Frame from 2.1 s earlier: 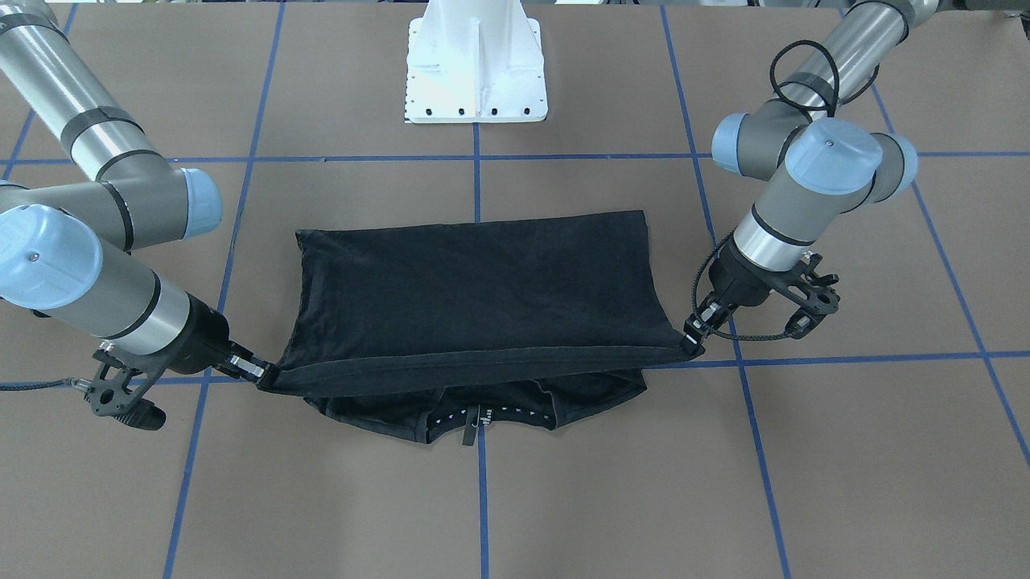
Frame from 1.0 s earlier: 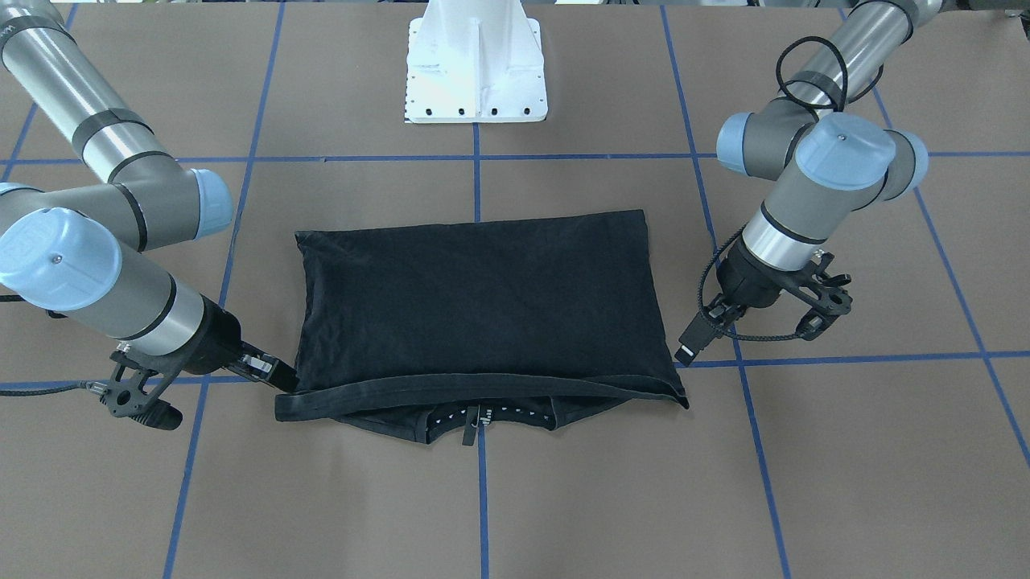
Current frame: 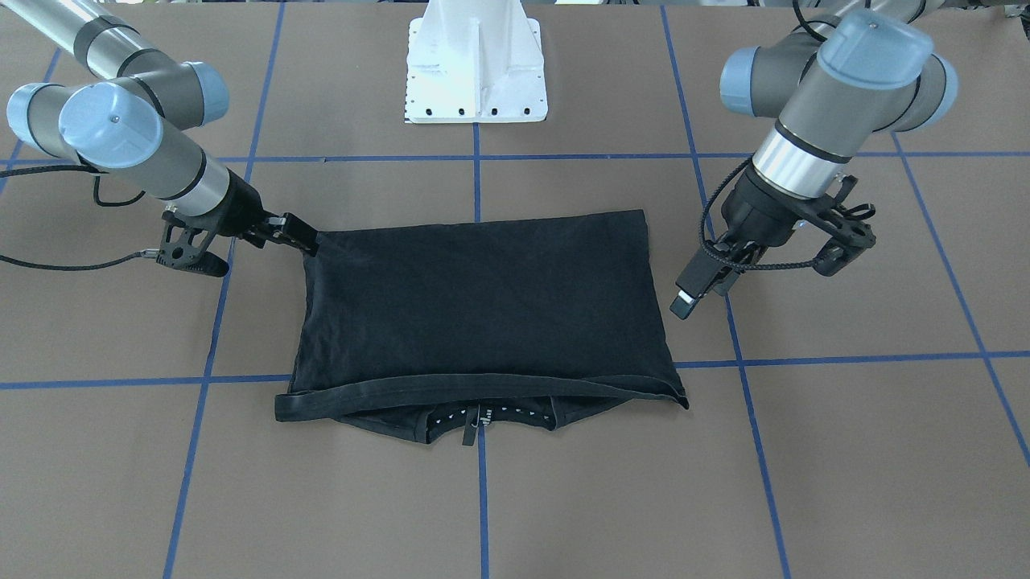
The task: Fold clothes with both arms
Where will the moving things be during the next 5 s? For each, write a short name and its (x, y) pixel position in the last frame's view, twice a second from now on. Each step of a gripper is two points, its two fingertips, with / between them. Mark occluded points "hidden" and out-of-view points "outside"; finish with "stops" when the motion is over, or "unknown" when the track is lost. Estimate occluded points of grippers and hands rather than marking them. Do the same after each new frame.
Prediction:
black garment: (481, 322) (481, 322) (481, 322) (482, 321) (482, 320) (483, 317) (483, 260) (477, 241) (470, 225) stops
robot's left gripper: (715, 294)/(678, 315) (712, 288)/(675, 308) (713, 289)/(676, 309) (714, 289)/(677, 309) (714, 289)/(677, 309) (714, 289)/(677, 309) (719, 289)/(682, 310) (721, 290)/(685, 312) (696, 277)/(659, 296) (665, 239)/(627, 254) (674, 222)/(638, 234)
robot's right gripper: (316, 251)/(268, 244) (329, 234)/(281, 228) (327, 240)/(291, 236) (320, 243)/(302, 241) (311, 244)/(307, 244) (329, 211)/(327, 211) (389, 95)/(388, 95) (410, 38)/(398, 41) (405, 79)/(360, 85) (371, 132)/(323, 136) (373, 137)/(325, 142)

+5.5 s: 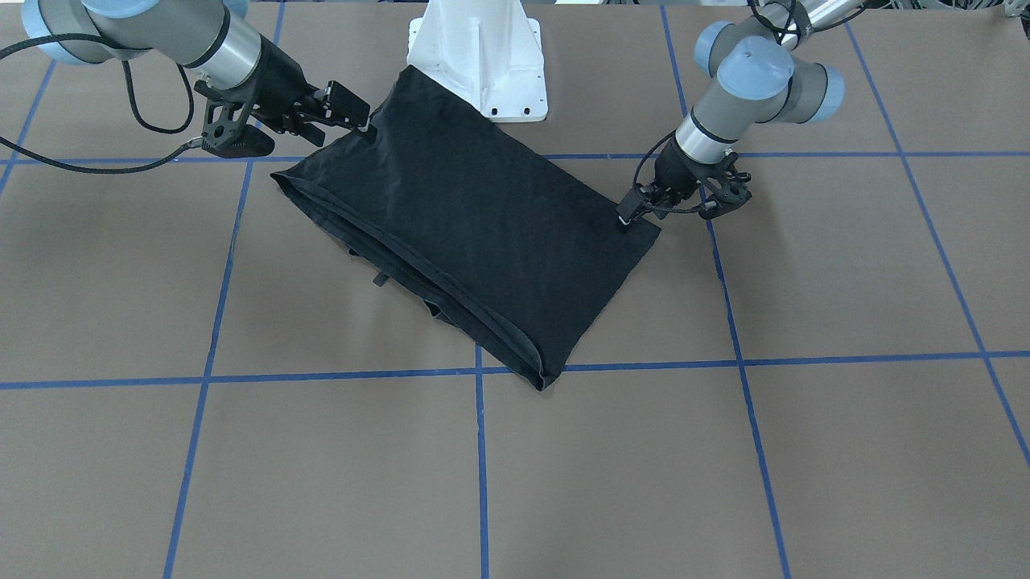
black garment: (470, 225) (470, 225) (471, 227) (472, 229) (475, 248) (480, 291) (484, 334) (489, 352) (494, 355) stops
robot's left gripper: (656, 218)/(621, 231) (656, 222)/(620, 235) (651, 227)/(623, 239) (633, 234)/(632, 235) (644, 273)/(643, 274) (633, 365)/(632, 365) (605, 443)/(604, 444) (603, 472)/(601, 473) (616, 454)/(592, 473) (671, 372)/(626, 396) (694, 330)/(651, 349)
robot's right gripper: (373, 138)/(326, 142) (374, 137)/(327, 141) (374, 137)/(326, 141) (374, 136)/(326, 141) (369, 139)/(321, 143) (362, 141)/(314, 146) (354, 146)/(306, 151) (348, 154)/(301, 158) (361, 173)/(312, 175) (401, 181)/(344, 184) (424, 199)/(367, 203)

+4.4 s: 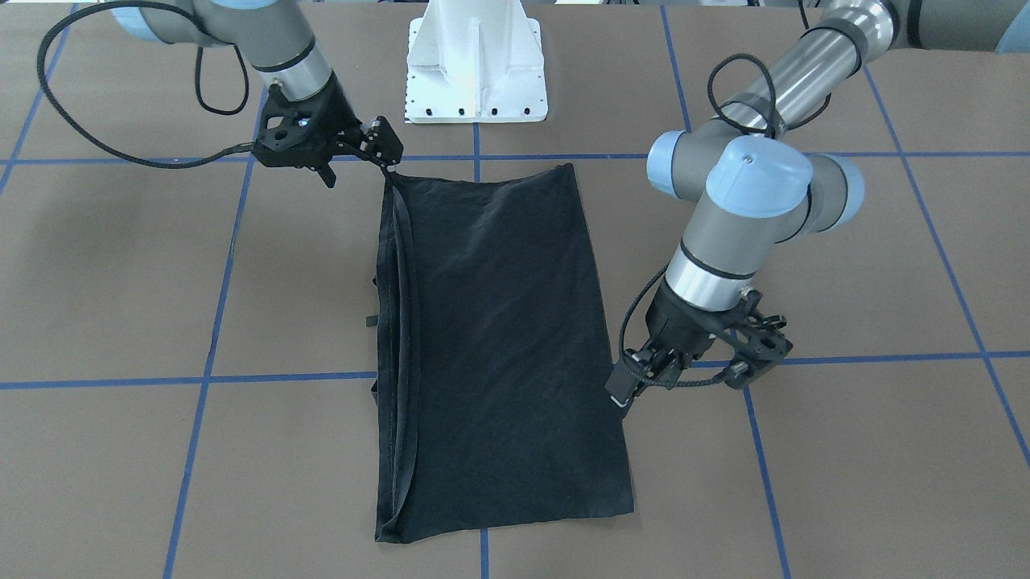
robot's left gripper: (663, 387)/(618, 413) (693, 332)/(650, 351) stops
robot's right gripper: (394, 182)/(338, 184) (422, 196)/(365, 199) (424, 201)/(371, 209) (421, 202)/(370, 211) (415, 209)/(365, 218) (407, 215)/(356, 223) (398, 222)/(346, 230) (375, 228)/(322, 235) (370, 219)/(315, 227) (402, 233)/(346, 242) (415, 246)/(360, 255)

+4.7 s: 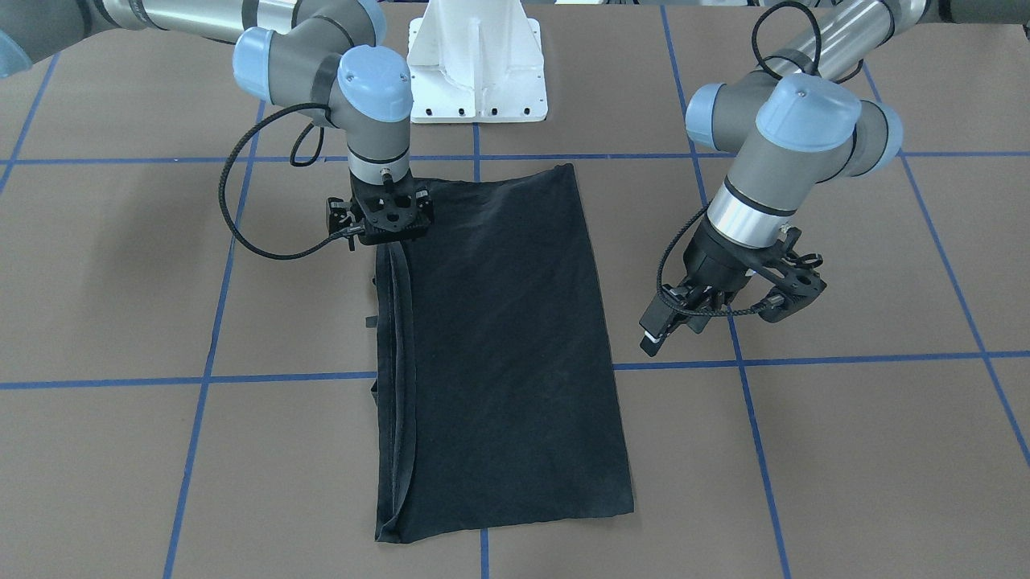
robot's right gripper: (413, 240)/(359, 249) (410, 250)/(356, 259) (401, 256)/(347, 264) (387, 261)/(333, 270) (362, 268)/(306, 277) (370, 261)/(312, 271) (400, 252)/(344, 264) (410, 265)/(355, 276) (399, 274)/(344, 284) (367, 292)/(310, 302) (356, 292)/(296, 302)

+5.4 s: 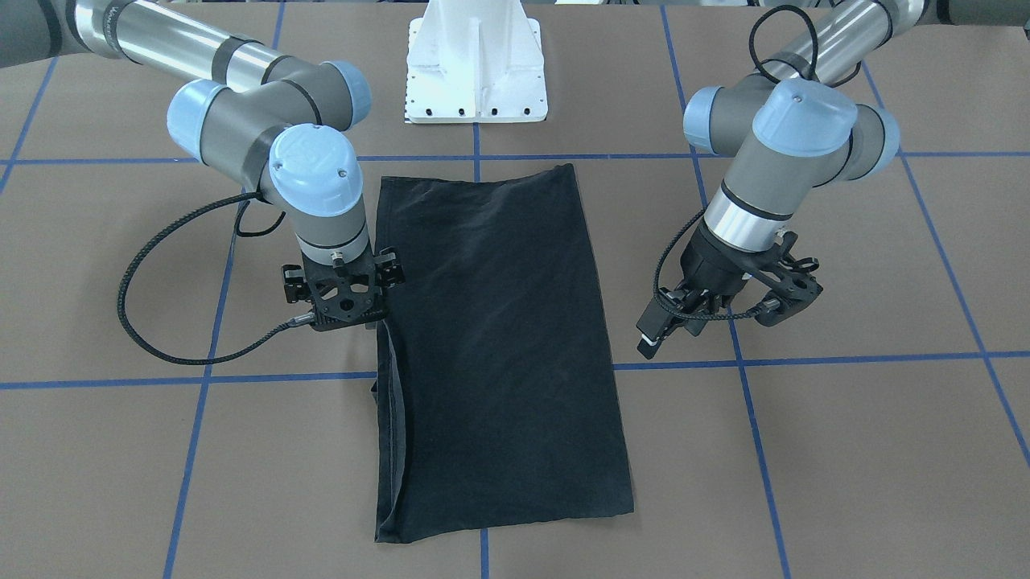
robot's left gripper: (689, 334)/(646, 354) (691, 336)/(641, 350) (689, 334)/(636, 343) (686, 333)/(634, 341) (692, 335)/(639, 344) (697, 337)/(644, 347) (696, 336)/(644, 346) (695, 336)/(642, 345) (695, 336)/(642, 345) (694, 335)/(641, 345) (674, 310)/(620, 314)
robot's right gripper: (382, 292)/(321, 305) (407, 321)/(348, 335) (395, 341)/(337, 353) (369, 358)/(307, 369) (365, 366)/(302, 378) (394, 394)/(328, 407) (392, 422)/(329, 436) (388, 430)/(325, 443) (372, 439)/(308, 454) (389, 430)/(324, 443) (392, 359)/(329, 364)

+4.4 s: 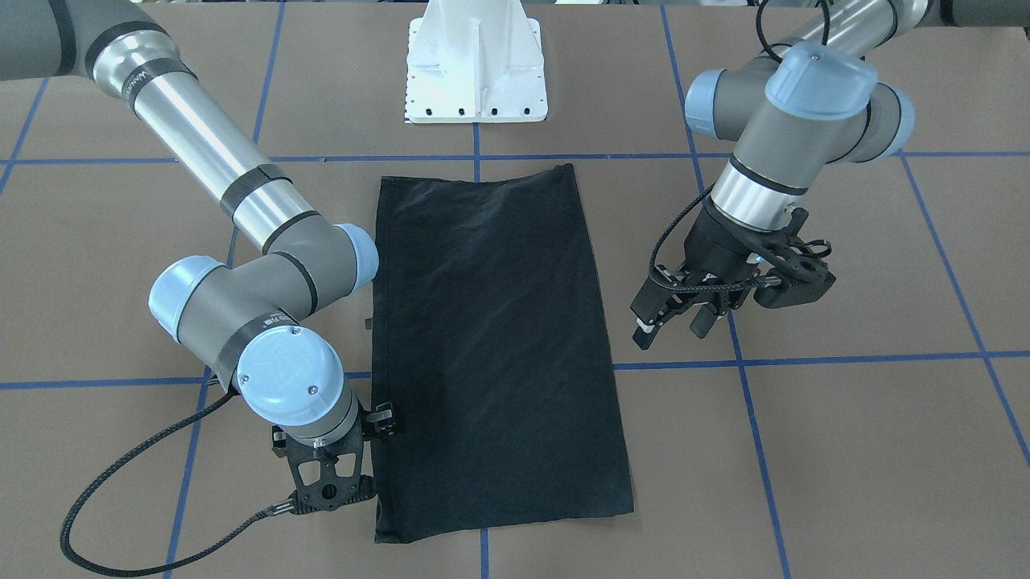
robot's left gripper: (695, 336)/(642, 345) (681, 318)/(627, 324) (637, 253)/(591, 254) (605, 196)/(570, 198) (583, 169)/(550, 175) (580, 165)/(546, 174) (574, 166)/(543, 174) (571, 170)/(547, 177) (573, 173)/(549, 180) (572, 176)/(551, 183) (562, 177)/(556, 179)
robot's right gripper: (381, 435)/(316, 448) (397, 375)/(333, 382) (368, 276)/(310, 279) (369, 221)/(314, 224) (376, 211)/(322, 214) stops

